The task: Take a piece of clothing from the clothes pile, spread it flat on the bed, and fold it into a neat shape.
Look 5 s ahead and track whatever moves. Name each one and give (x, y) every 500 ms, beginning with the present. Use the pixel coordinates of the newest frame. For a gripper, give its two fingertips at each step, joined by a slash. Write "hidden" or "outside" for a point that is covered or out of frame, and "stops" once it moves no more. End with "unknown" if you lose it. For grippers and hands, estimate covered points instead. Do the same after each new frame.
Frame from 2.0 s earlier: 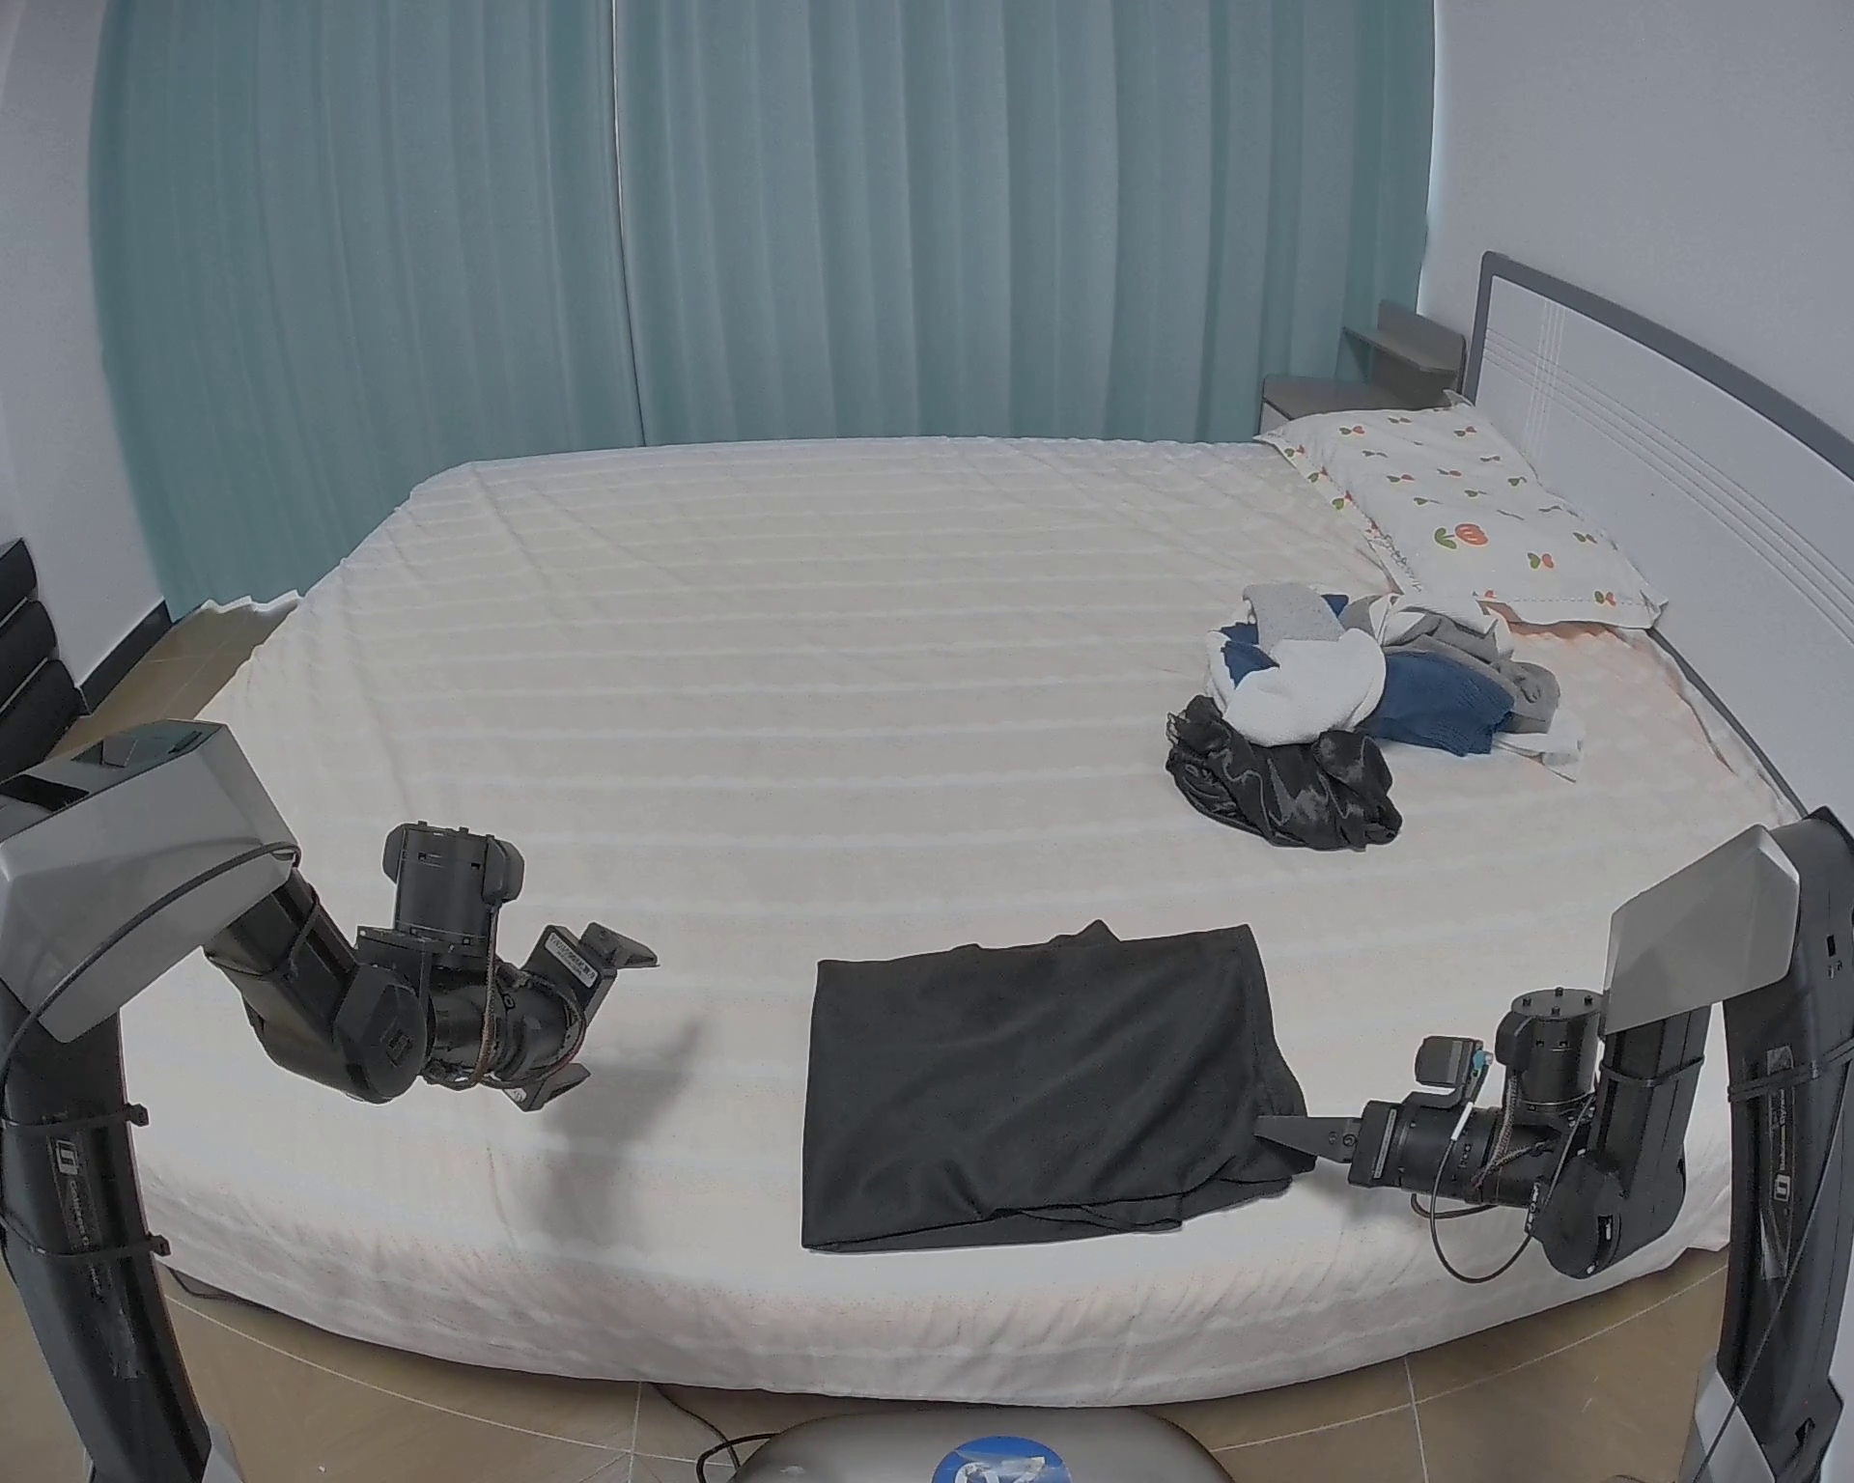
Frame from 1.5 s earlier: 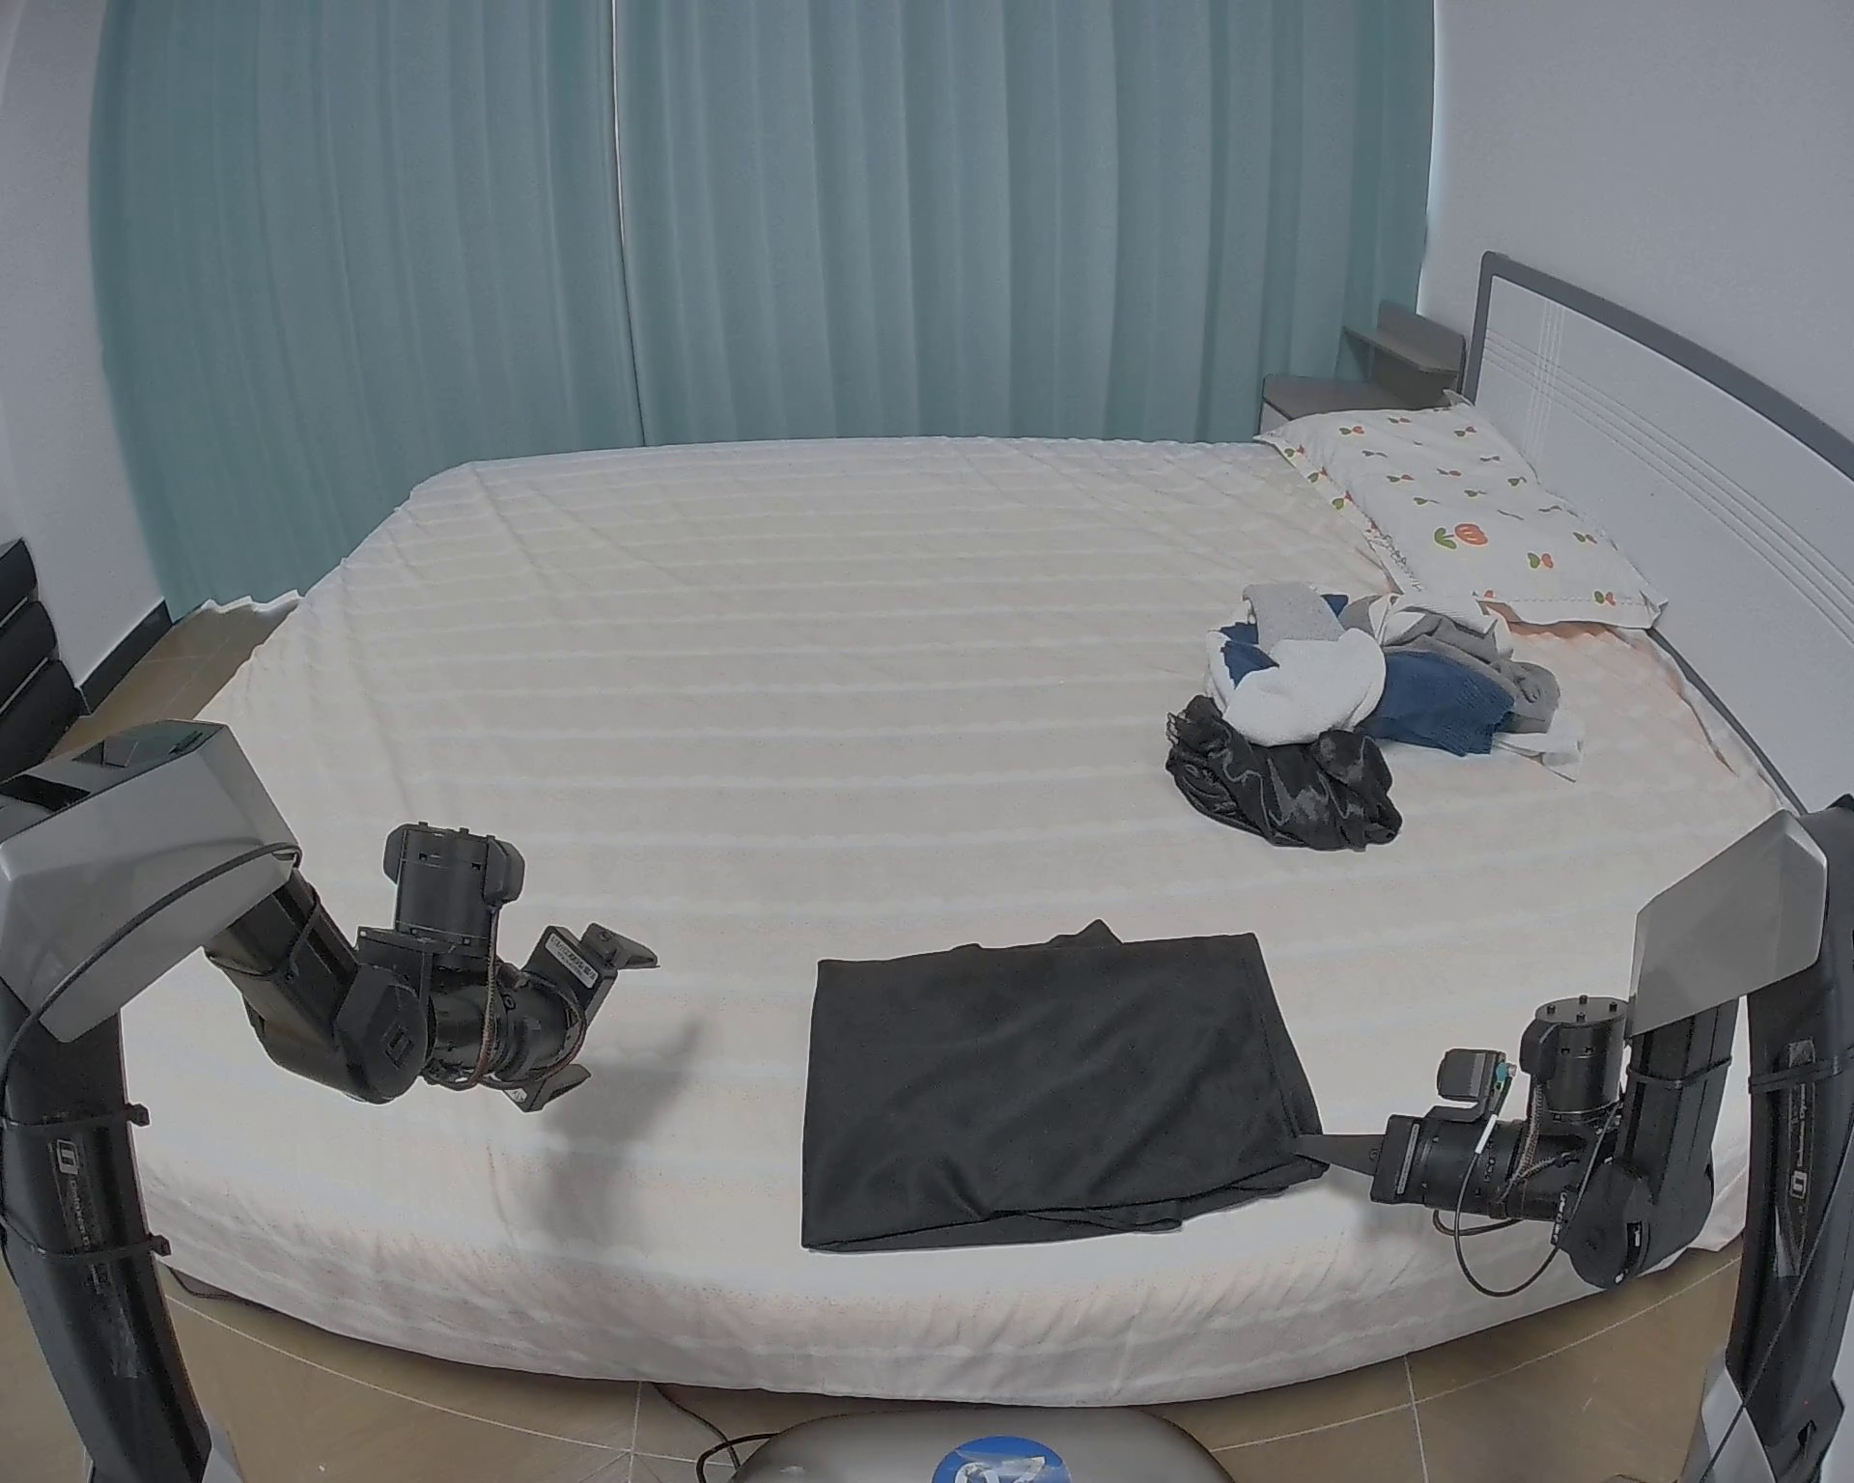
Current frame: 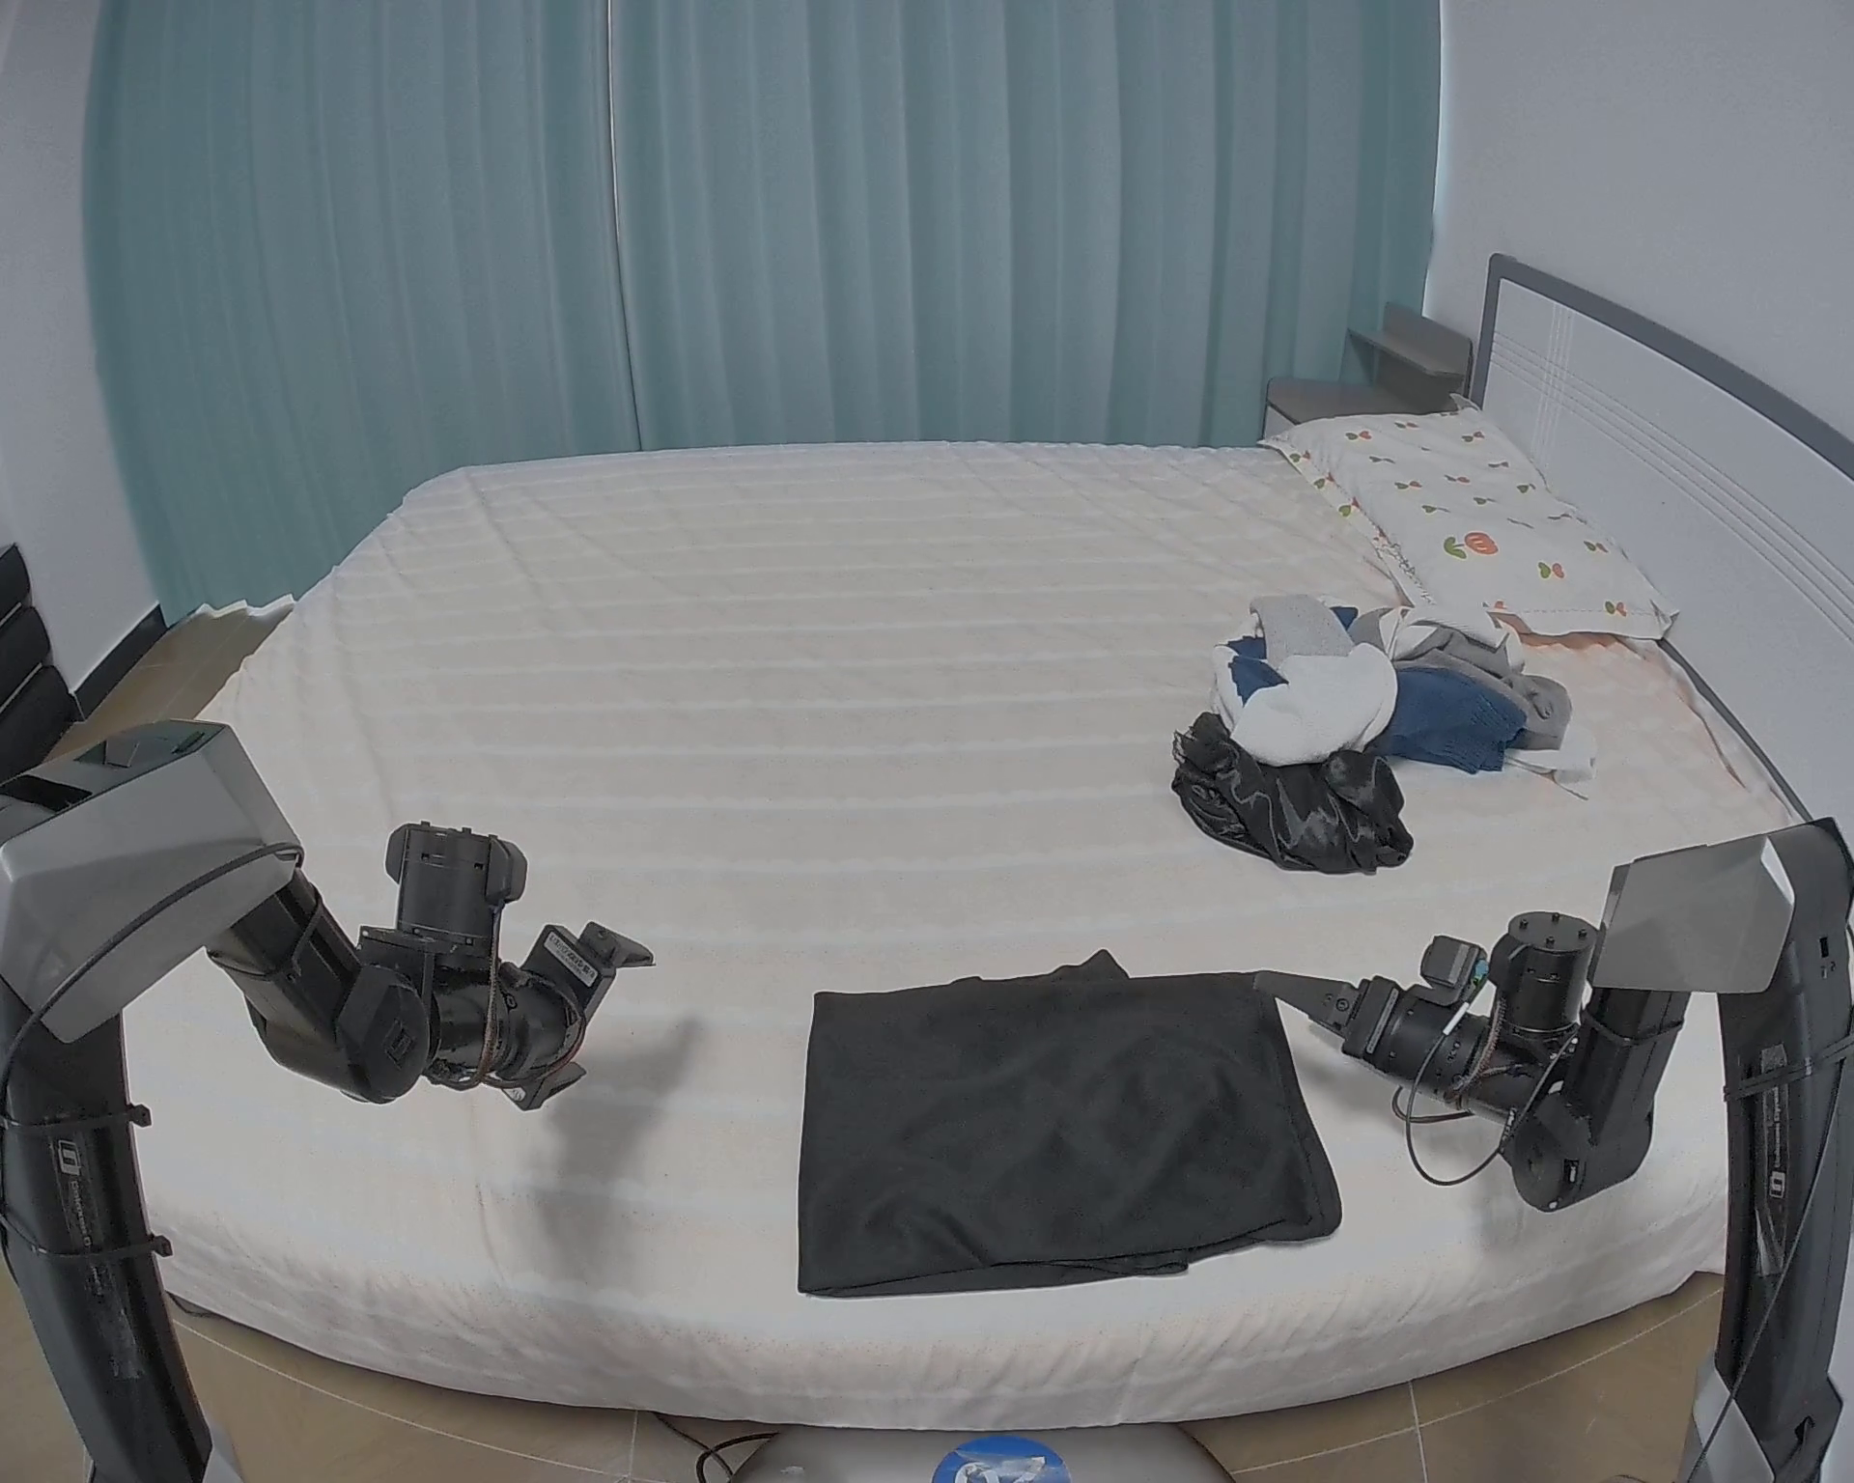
black folded garment: (1057, 1130) (1056, 1132) (1055, 1135) (1057, 1135) (1057, 1133) (1053, 1098) (1052, 1043) (1010, 1034) (930, 1041) (913, 1046) (913, 1046)
robot's left gripper: (585, 1066)/(650, 958) (586, 1069)/(652, 962) (586, 1069)/(652, 962) (587, 1068)/(653, 961) (587, 1068)/(653, 961) (587, 1066)/(652, 958) (589, 1059)/(653, 951) (624, 1033)/(689, 924) (654, 1021)/(724, 916) (643, 1041)/(730, 954) (661, 1044)/(759, 988)
robot's right gripper: (1267, 967)/(1318, 1001) (1240, 973)/(1258, 985) (1250, 945)/(1253, 948) (1269, 955)/(1274, 959) (1269, 912)/(1317, 966) (1271, 909)/(1319, 964) (1272, 905)/(1319, 961) (1270, 903)/(1316, 958) (1268, 904)/(1314, 959) (1265, 915)/(1312, 968) (1257, 921)/(1305, 974)

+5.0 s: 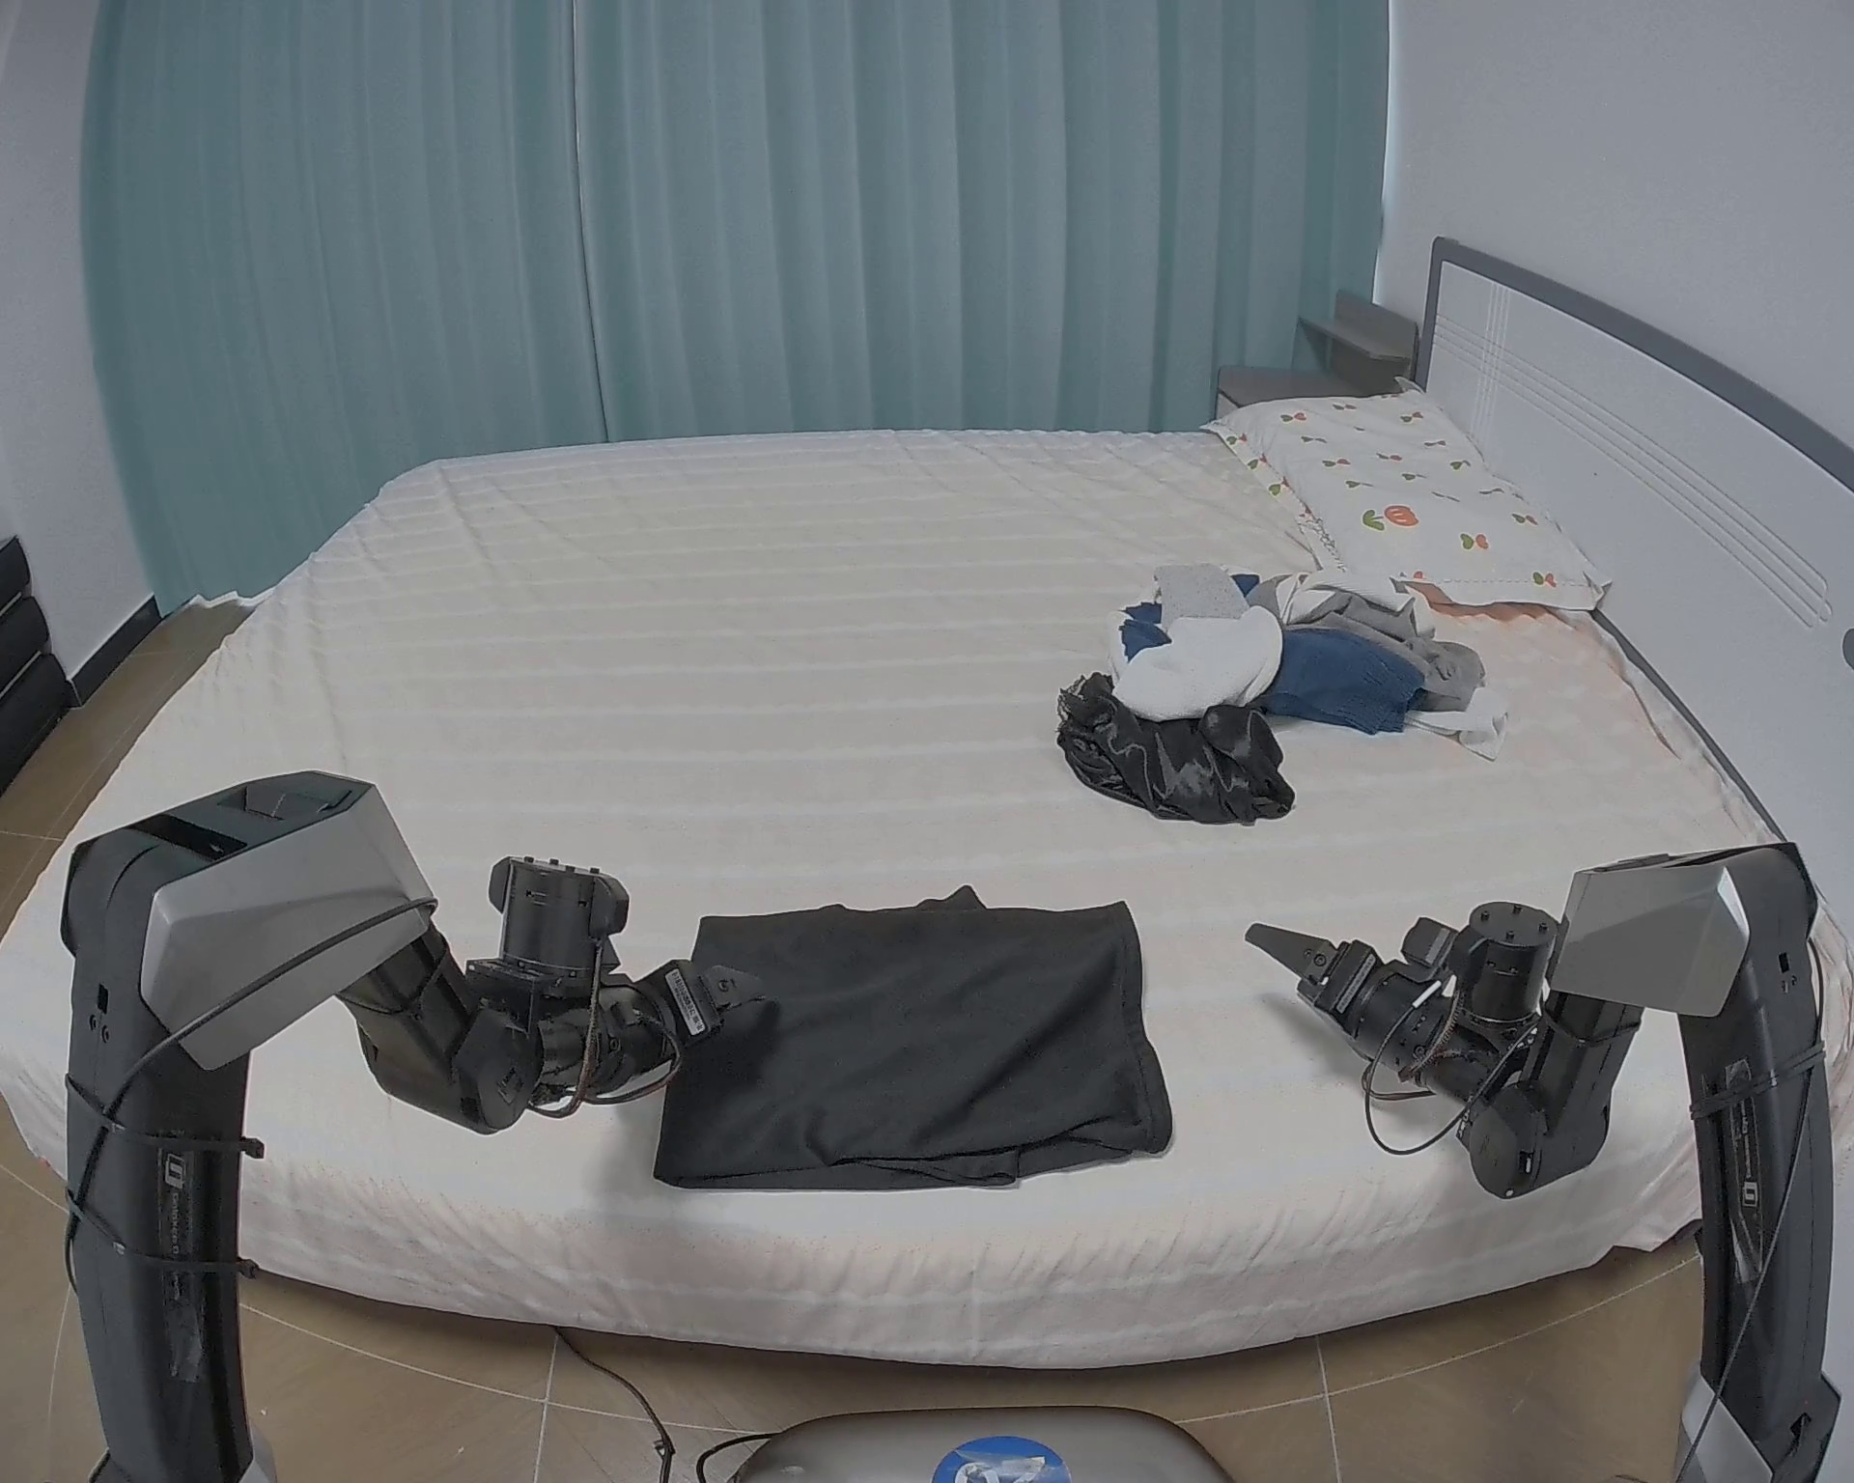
robot's left gripper: (661, 1044)/(759, 988) (682, 1040)/(777, 985) (721, 1020)/(727, 1016) (711, 1002)/(717, 998) (701, 1001)/(707, 997) (696, 998)/(702, 993) (689, 1004)/(694, 999) (684, 1012)/(690, 1007) (661, 1047)/(717, 1000) (668, 981)/(749, 909) (713, 954)/(718, 951)
robot's right gripper: (1257, 921)/(1305, 974) (1249, 921)/(1298, 973) (1249, 922)/(1298, 974) (1250, 924)/(1298, 976) (1250, 924)/(1298, 976) (1250, 922)/(1298, 974) (1252, 922)/(1301, 974) (1252, 922)/(1300, 974) (1245, 926)/(1295, 979) (1175, 941)/(1232, 989) (1155, 957)/(1215, 1003)

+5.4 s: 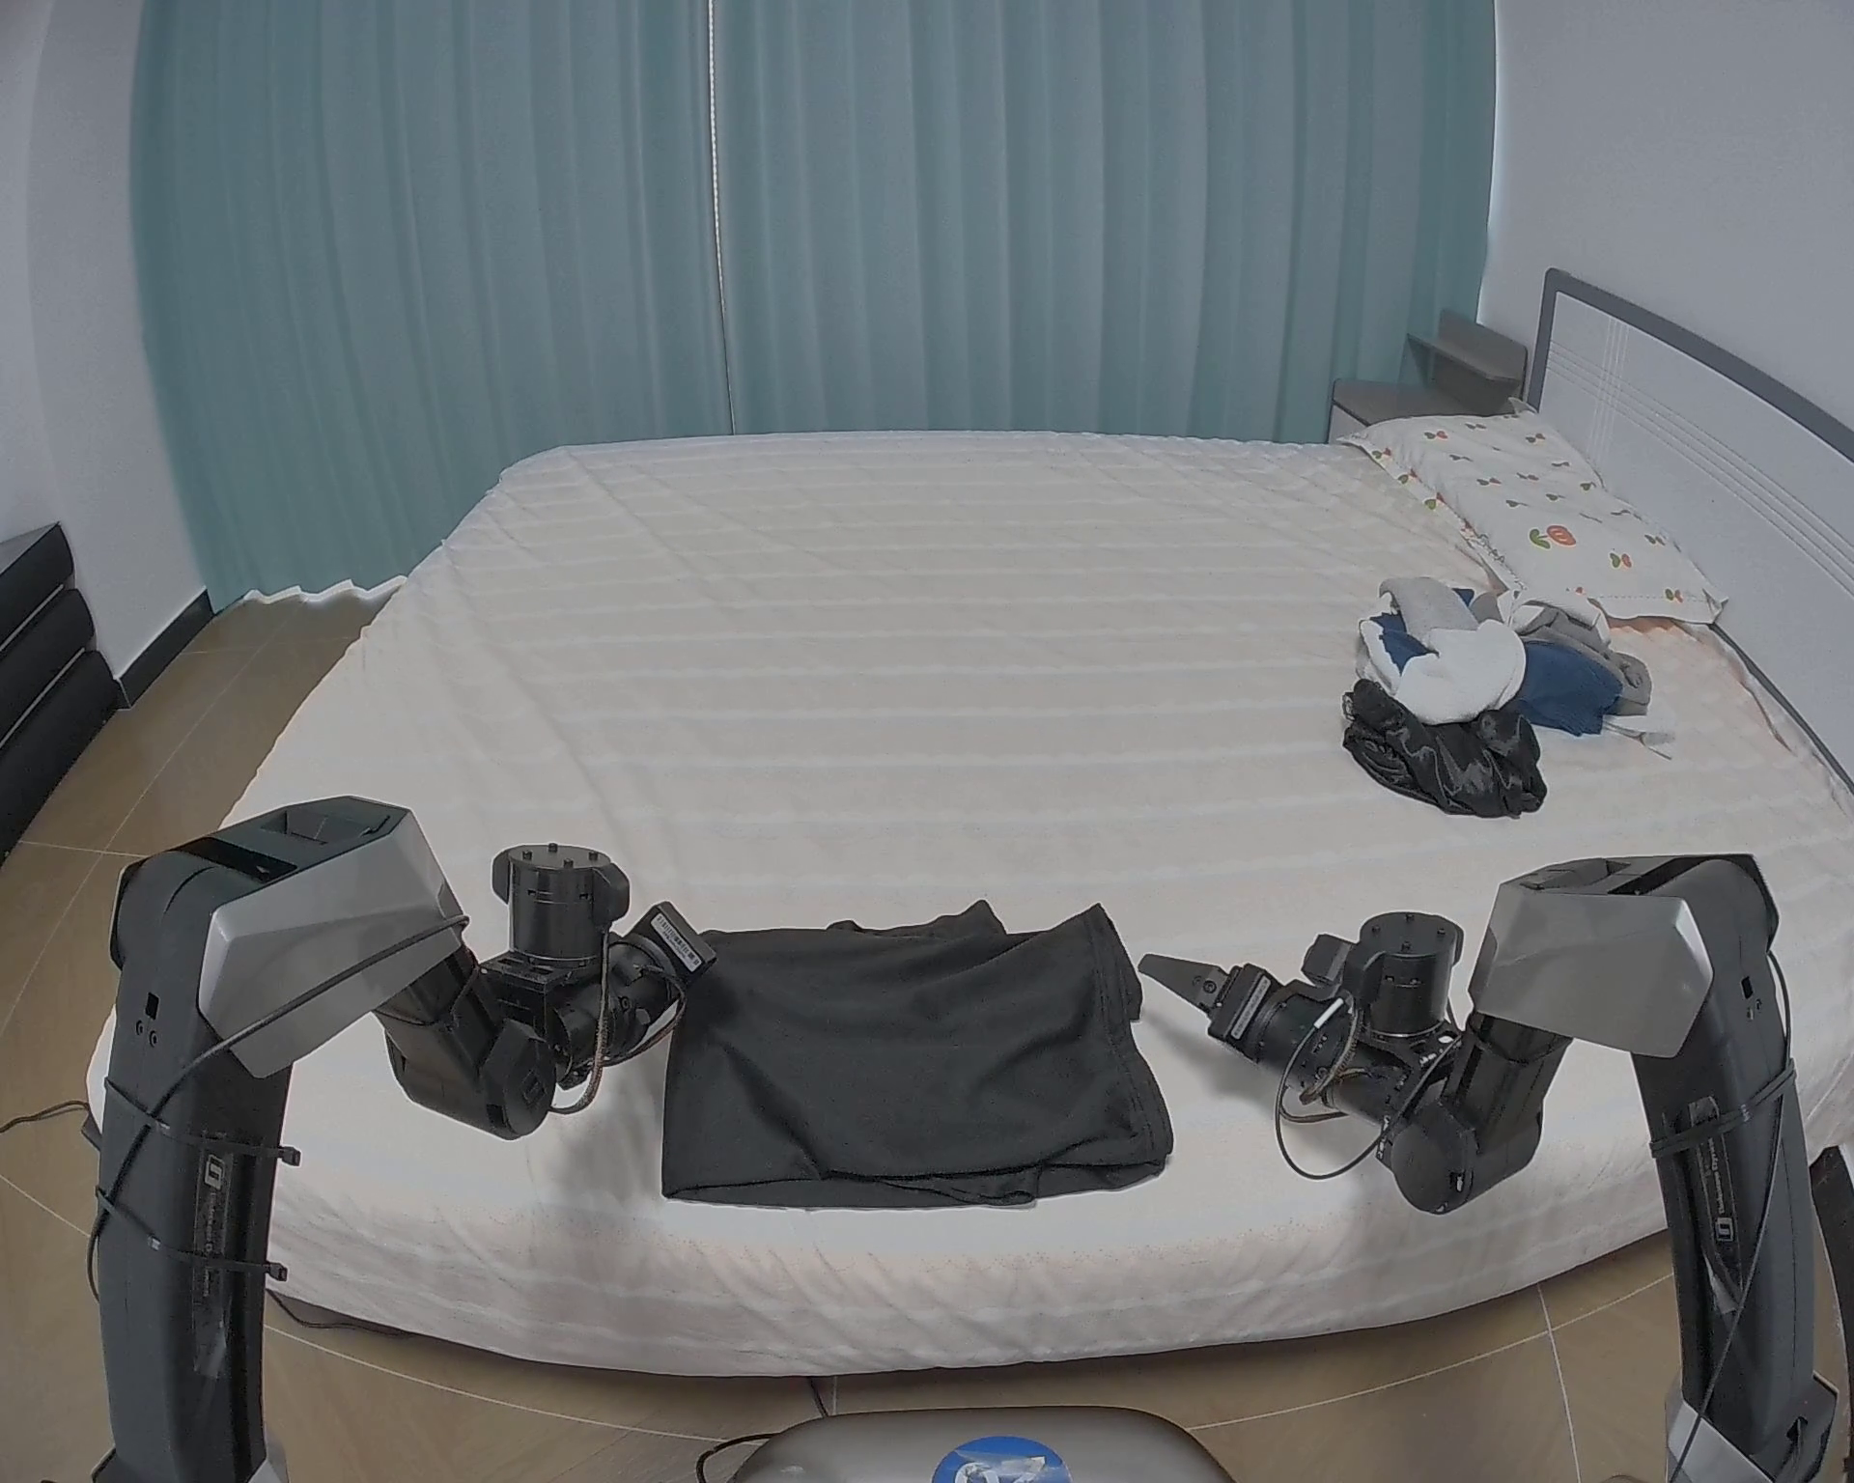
black folded garment: (916, 1063) (916, 1062) (916, 1060) (919, 1053) (918, 1054) (918, 1054) (918, 1054) (925, 1057) (929, 1059) (932, 1079) (933, 1098)
robot's left gripper: (694, 949)/(698, 945) (693, 955)/(697, 951) (690, 952)/(694, 948) (690, 951)/(695, 946) (655, 985)/(728, 905) (640, 1011)/(705, 921) stops
robot's right gripper: (1151, 951)/(1215, 999) (1088, 894)/(1161, 939) (1105, 902)/(1109, 904) (1111, 885)/(1117, 888) (1105, 916)/(1182, 957) (1118, 1066)/(1196, 1090) (1159, 1109)/(1168, 1112) (1185, 1124)/(1190, 1125) (1193, 1134)/(1211, 1139) (1147, 1021)/(1222, 1047) (1097, 928)/(1174, 969)

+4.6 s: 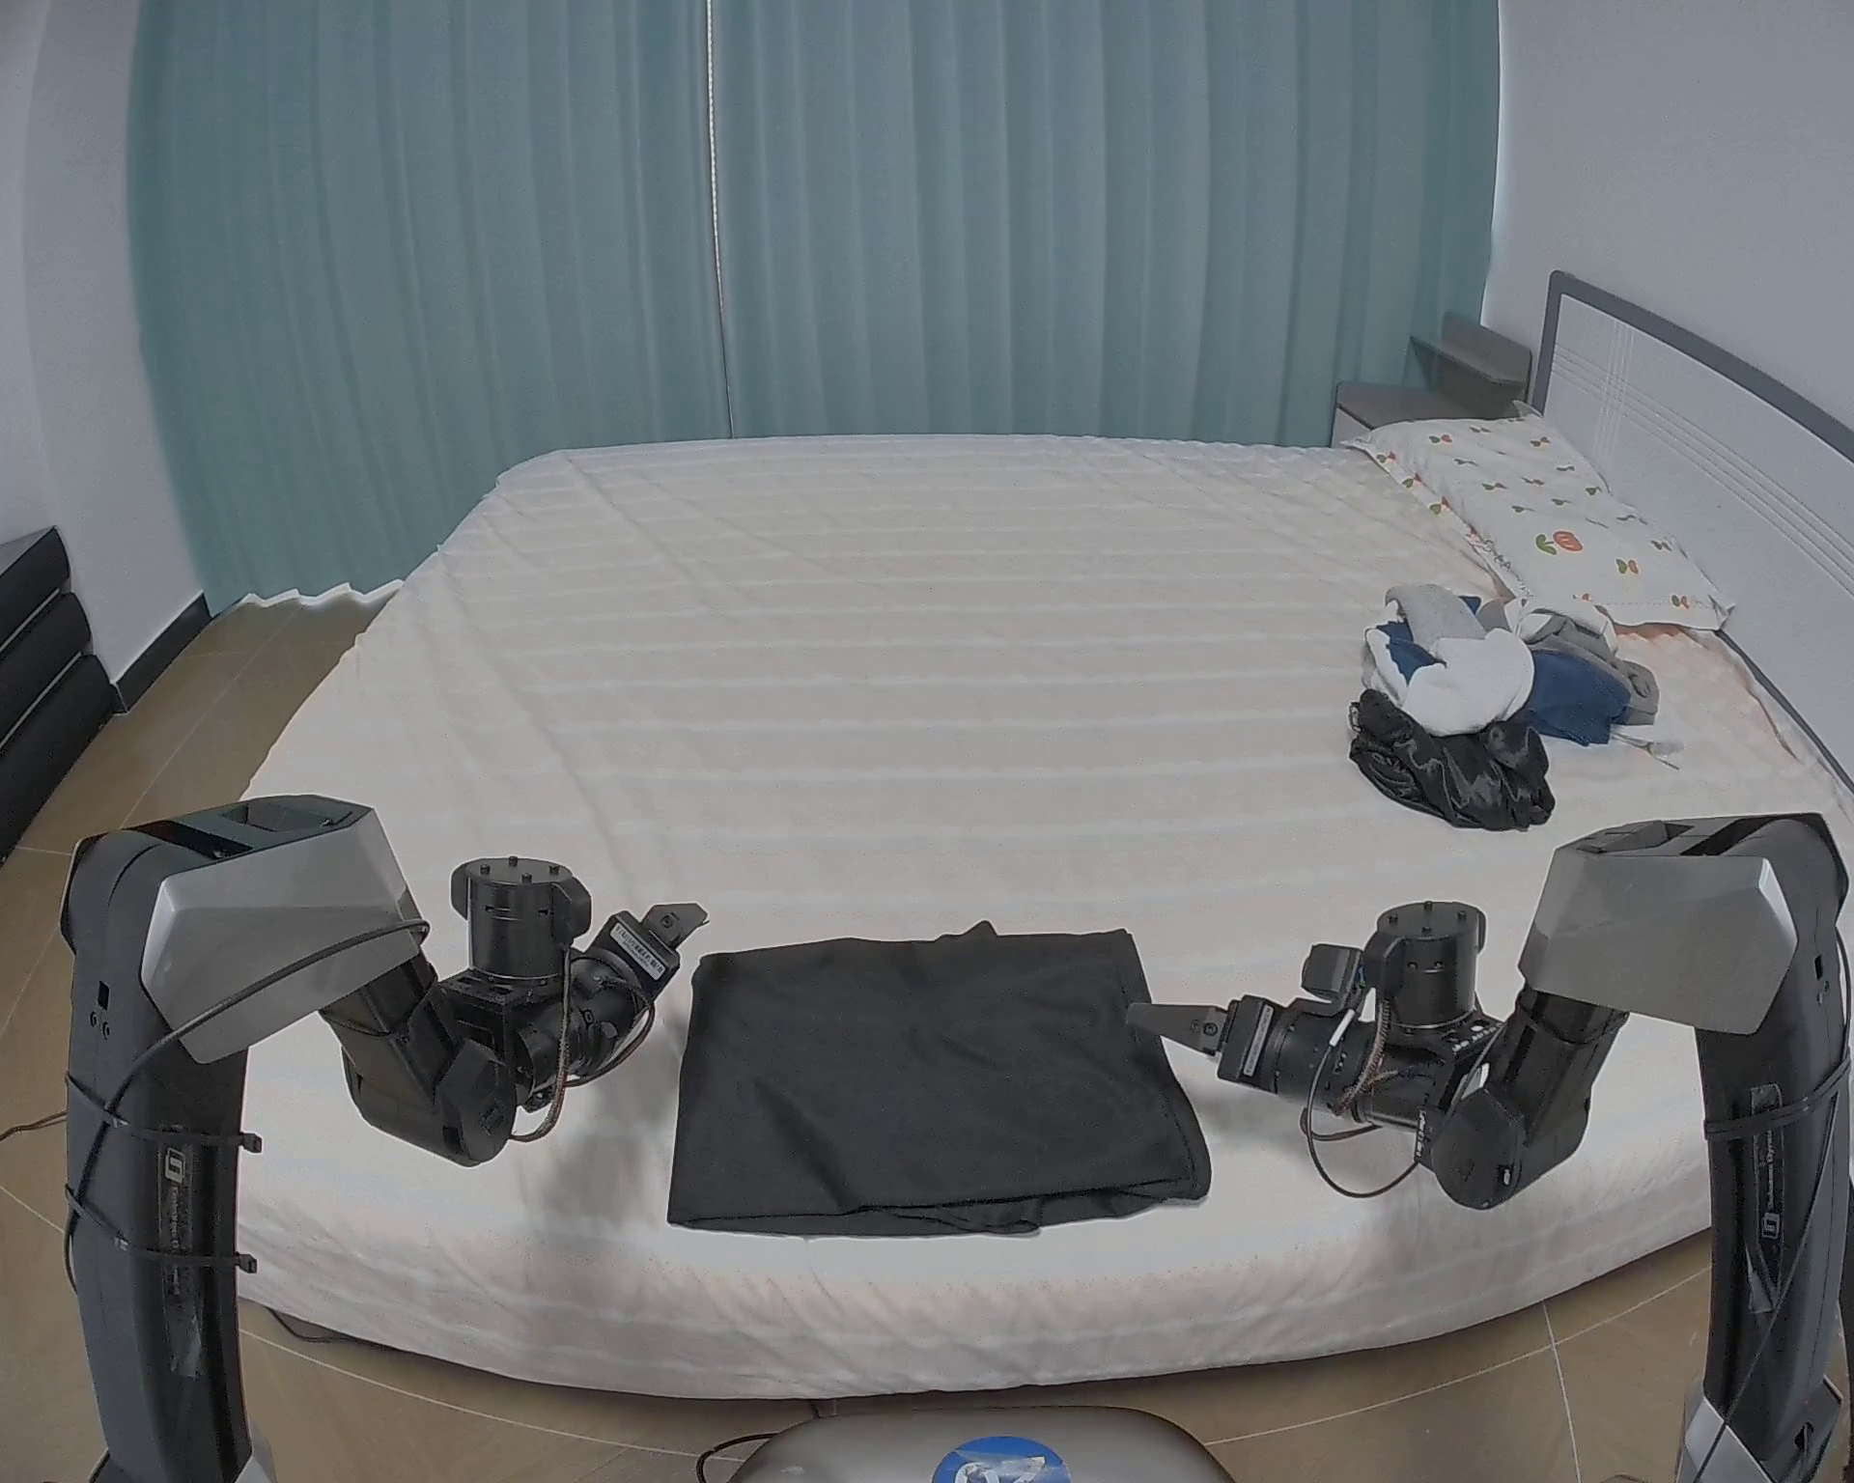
robot's left gripper: (633, 1003)/(701, 914) (632, 1004)/(702, 916) (633, 1003)/(703, 915) (634, 1004)/(704, 916) (616, 990)/(687, 902) (504, 886)/(596, 800) (297, 882)/(393, 796) (93, 1002)/(189, 969) outside/(98, 1180) (14, 1193)/(138, 1238) (59, 1213)/(184, 1275)
robot's right gripper: (1138, 1001)/(1214, 1029) (1087, 925)/(1164, 966) (1117, 935)/(1122, 938) (1128, 940)/(1133, 943) (1195, 934)/(1271, 986) (1428, 893)/(1501, 945) (1639, 966)/(1702, 980) (1694, 1236)/(1772, 1175) (1756, 1231)/outside (1741, 1249)/(1843, 1180) (1742, 1249)/(1841, 1182)

